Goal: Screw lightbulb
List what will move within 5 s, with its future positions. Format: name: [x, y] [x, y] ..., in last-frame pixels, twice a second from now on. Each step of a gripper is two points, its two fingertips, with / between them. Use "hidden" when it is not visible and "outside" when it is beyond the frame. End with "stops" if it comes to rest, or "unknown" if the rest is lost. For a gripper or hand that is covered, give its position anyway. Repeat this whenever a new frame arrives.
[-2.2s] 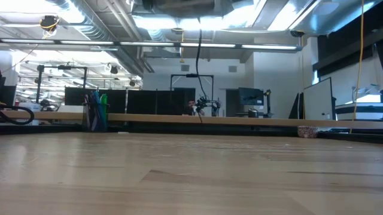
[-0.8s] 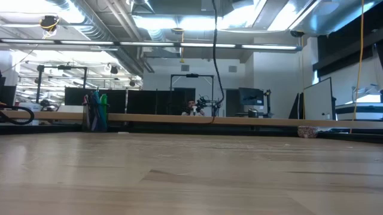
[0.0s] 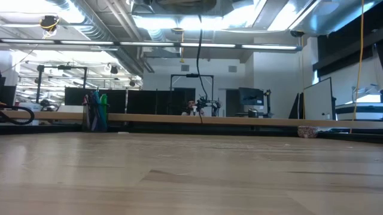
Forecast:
chrome lamp base with socket: [183, 4] hidden hidden [194, 11] [190, 5] hidden hidden [193, 3] [192, 5] [190, 6] [188, 5]
robot's left gripper: outside outside outside outside [206, 2]/outside outside outside outside [200, 6]/outside outside outside

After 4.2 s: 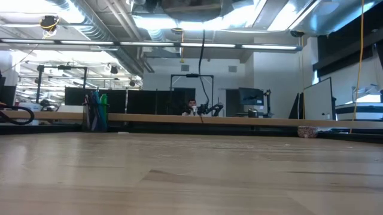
chrome lamp base with socket: [191, 7] [190, 6] [188, 5] [186, 4] hidden hidden hidden hidden [179, 4] [180, 2] hidden
robot's left gripper: [203, 1]/outside outside outside outside [199, 6]/[207, 1] outside outside outside outside outside outside

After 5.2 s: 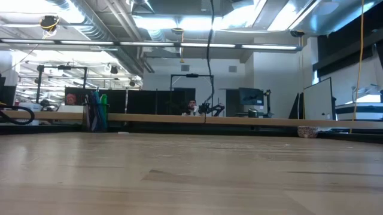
white light bulb: hidden hidden hidden hidden hidden [192, 48] [191, 65] stops
chrome lamp base with socket: hidden hidden hidden [184, 7] [180, 44] [179, 110] [184, 126] stops
robot's left gripper: outside outside [200, 3]/outside outside [195, 47]/[203, 41] [184, 116]/[193, 116] [170, 124]/[179, 127] [132, 92]/[131, 94] [143, 84]/[142, 87] [146, 82]/[145, 86] [145, 84]/[150, 80]
robot's right gripper: outside outside outside outside [225, 32]/[232, 39] [221, 50]/[224, 57] [221, 50]/[224, 57] [222, 56]/[226, 62] [215, 92]/[223, 99] [209, 107]/[217, 113] [189, 113]/[199, 115]

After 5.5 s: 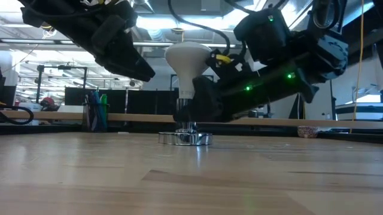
white light bulb: [189, 67] hidden hidden hidden hidden [154, 10] [148, 10] hidden hidden hidden [150, 8]
chrome lamp base with socket: [186, 127] [160, 89] [135, 52] [126, 47] [140, 61] [152, 74] [142, 69] [133, 42] [124, 14] [132, 30] [145, 57]
robot's left gripper: [150, 78]/[154, 75] [153, 74]/[156, 67] [163, 36]/[153, 9] outside [161, 22]/[154, 6] [161, 39]/[166, 29] [137, 27]/outside outside outside [164, 10]/outside [159, 27]/[165, 13]
robot's right gripper: [175, 120]/[187, 121] [176, 121]/[184, 122] [140, 41]/[145, 55] [115, 29]/[122, 44] [127, 56]/[138, 66] [148, 72]/[161, 76] [122, 41]/[132, 53] outside outside [130, 39]/[142, 51] [147, 58]/[160, 64]

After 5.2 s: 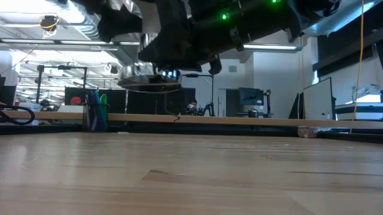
chrome lamp base with socket: [150, 68] [120, 10] [123, 5] [133, 25] [154, 45] [148, 37] [144, 32] [141, 26] [145, 26] [140, 11] [135, 1]
robot's left gripper: [156, 26]/[162, 2] outside outside outside [162, 16]/[169, 2] outside outside outside outside outside outside
robot's right gripper: [142, 58]/[155, 65] outside outside [124, 5]/[135, 22] [150, 44]/[162, 50] outside outside outside [149, 21]/[160, 31] outside outside

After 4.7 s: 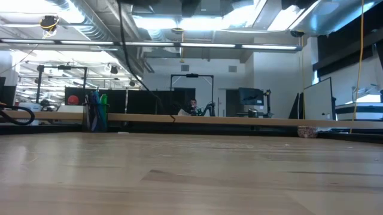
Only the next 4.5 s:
chrome lamp base with socket: [135, 1] [136, 1] [139, 8] [150, 32] [151, 28] [136, 3] [137, 12] [159, 42] [147, 20] [135, 3]
robot's left gripper: outside outside outside outside outside outside outside [167, 8]/outside outside outside
robot's right gripper: outside outside outside [149, 23]/[161, 32] [144, 18]/[155, 29] outside outside [152, 30]/[163, 38] [136, 4]/[147, 19] outside

